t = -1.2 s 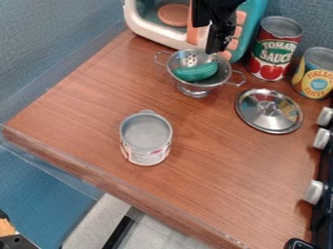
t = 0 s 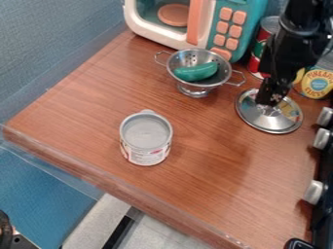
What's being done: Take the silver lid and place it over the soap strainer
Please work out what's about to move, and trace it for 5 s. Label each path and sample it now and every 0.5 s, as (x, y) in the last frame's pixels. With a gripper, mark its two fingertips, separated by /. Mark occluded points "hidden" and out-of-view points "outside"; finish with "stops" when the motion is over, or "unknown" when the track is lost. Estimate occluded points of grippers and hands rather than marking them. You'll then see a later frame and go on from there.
silver lid: (269, 111) (269, 111) (269, 111) (269, 110) (270, 109) (273, 105) (266, 87) (237, 71) (208, 55) (201, 60) (201, 64)
black robot gripper: (264, 104)/(263, 73) (267, 114)/(265, 86) (265, 114)/(263, 94) (264, 110)/(263, 100) (264, 109)/(264, 102) (266, 105)/(266, 97) (258, 86)/(258, 79) (231, 70)/(230, 63) (204, 55)/(202, 48) (196, 61)/(195, 53) (197, 65)/(196, 58)

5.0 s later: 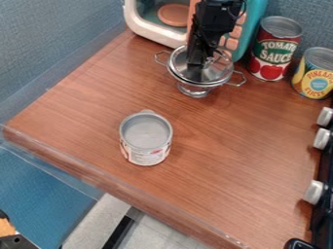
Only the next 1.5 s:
black robot gripper: (197, 65)/(196, 58) (197, 66)/(195, 57) (199, 68)/(193, 53) (200, 71)/(191, 49)

